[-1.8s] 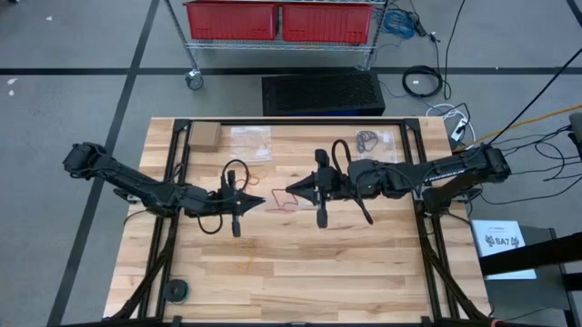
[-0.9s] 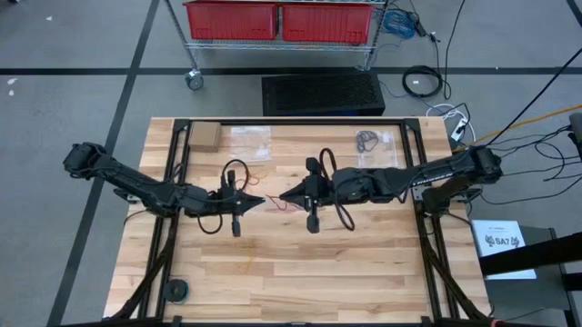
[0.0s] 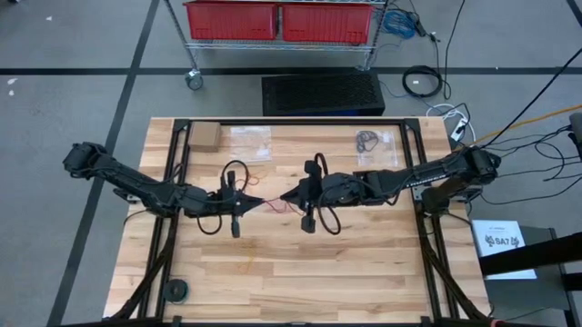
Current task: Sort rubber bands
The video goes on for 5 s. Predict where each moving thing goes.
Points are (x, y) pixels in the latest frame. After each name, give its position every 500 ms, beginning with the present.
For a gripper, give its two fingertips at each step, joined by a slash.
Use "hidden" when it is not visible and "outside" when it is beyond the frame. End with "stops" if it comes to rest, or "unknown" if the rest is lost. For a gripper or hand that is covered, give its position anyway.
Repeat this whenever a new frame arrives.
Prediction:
red rubber band: (284, 206) (288, 205) (286, 211) (286, 211) (293, 211) (312, 216) (322, 227) (327, 229) (321, 234) stops
robot's right gripper: (281, 198)/(281, 198) (294, 195)/(294, 195) (287, 200)/(287, 200) (287, 197)/(287, 197) (286, 201)/(286, 201) (309, 215)/(309, 215) (324, 222)/(324, 222) (335, 232)/(335, 232) (323, 239)/(324, 235) (318, 244)/(325, 232) (320, 233)/(331, 225)

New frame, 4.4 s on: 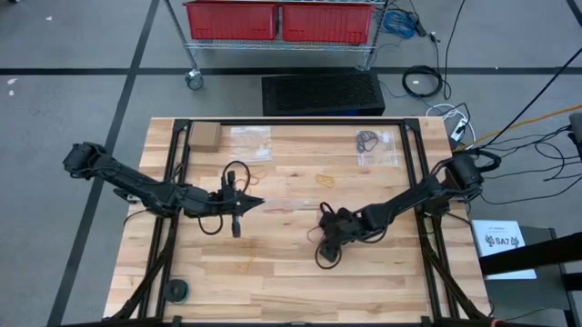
red rubber band: (321, 234) (321, 236) (321, 236) (321, 236) (313, 236) (288, 232) (277, 216) (274, 202) (274, 197) (275, 193) (272, 197)
robot's right gripper: (319, 245)/(325, 233) (320, 234)/(331, 225) (320, 232)/(328, 227) (324, 230)/(324, 230) (304, 237)/(304, 237) (284, 228)/(284, 227) (279, 208)/(279, 208) (280, 190)/(280, 190) (280, 192)/(280, 192) (282, 188)/(282, 188) (279, 194)/(279, 194)

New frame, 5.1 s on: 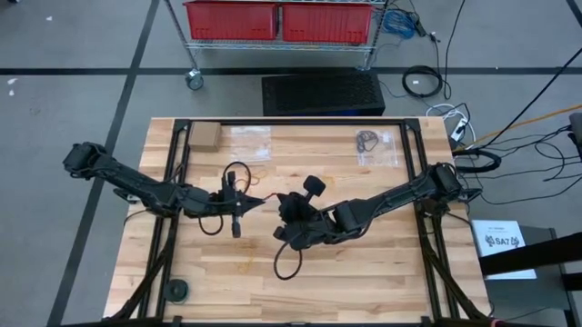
red rubber band: (272, 198) (272, 196) (273, 193) (273, 193) (272, 198) (274, 201) (279, 202) (283, 204) (278, 202) (260, 184) (245, 169)
clear plastic bag: (288, 205) (288, 205) (288, 205) (288, 205) (288, 205) (288, 205) (288, 205) (288, 205) (281, 200) (260, 181) (239, 165)
robot's left gripper: (264, 202)/(264, 202) (264, 202)/(264, 202) (264, 202)/(264, 202) (264, 202)/(264, 202) (264, 201)/(264, 201) (264, 201)/(264, 201) (264, 202)/(264, 202) (264, 202)/(264, 202) (261, 198)/(261, 198) (241, 179)/(241, 179) (222, 159)/(222, 159)
robot's right gripper: (279, 193)/(279, 193) (281, 188)/(281, 188) (280, 184)/(280, 184) (280, 189)/(280, 189) (285, 200)/(285, 200) (278, 203)/(278, 203) (275, 209)/(276, 205) (277, 208)/(280, 197) (325, 208)/(326, 201) (317, 224)/(317, 223) (280, 213)/(280, 210)

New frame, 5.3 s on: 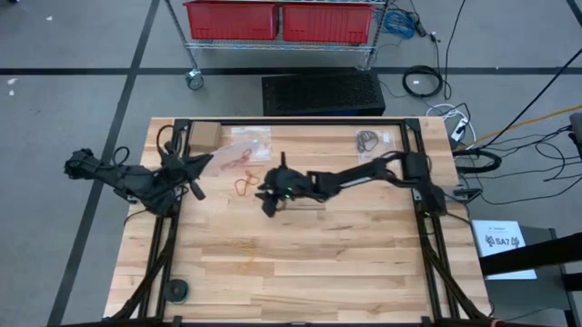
orange-red rubber band: (246, 183) (246, 183) (246, 183) (246, 184) (246, 185) (251, 183) (257, 179) (263, 176) hidden hidden hidden
robot's right gripper: (255, 194)/(258, 188) (245, 180)/(250, 174) (248, 173)/(253, 168) (249, 177)/(253, 172) (247, 178)/(247, 178) (244, 176)/(245, 175) (260, 172)/(260, 172) (263, 172)/(263, 171) (270, 186)/(273, 174) (265, 203)/(266, 191) (264, 192)/(264, 191)

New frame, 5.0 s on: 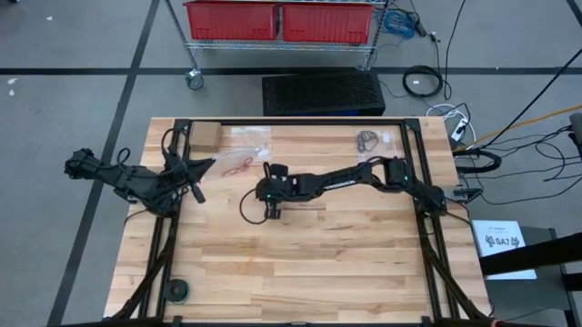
red rubber band: (242, 166) (242, 167) (241, 169) (249, 185) (259, 196) stops
clear plastic bag: (234, 163) (234, 163) (234, 165) (248, 181) (259, 193) stops
orange-red rubber band: hidden hidden hidden (248, 179) (249, 186) (252, 186) (256, 185) (259, 181) (260, 181) (260, 184) (260, 186)
robot's left gripper: (217, 160)/(217, 160) (217, 160)/(217, 160) (219, 162)/(219, 162) (231, 176)/(231, 176) (238, 190)/(238, 190) stops
robot's right gripper: (264, 192)/(264, 191) (252, 195)/(252, 195) (244, 186)/(244, 186) (248, 174)/(248, 174) (251, 178)/(251, 178) (252, 177)/(252, 177) (255, 175)/(255, 175) (260, 171)/(260, 171) (260, 174)/(260, 174) (260, 175)/(260, 175) (260, 180)/(260, 180)

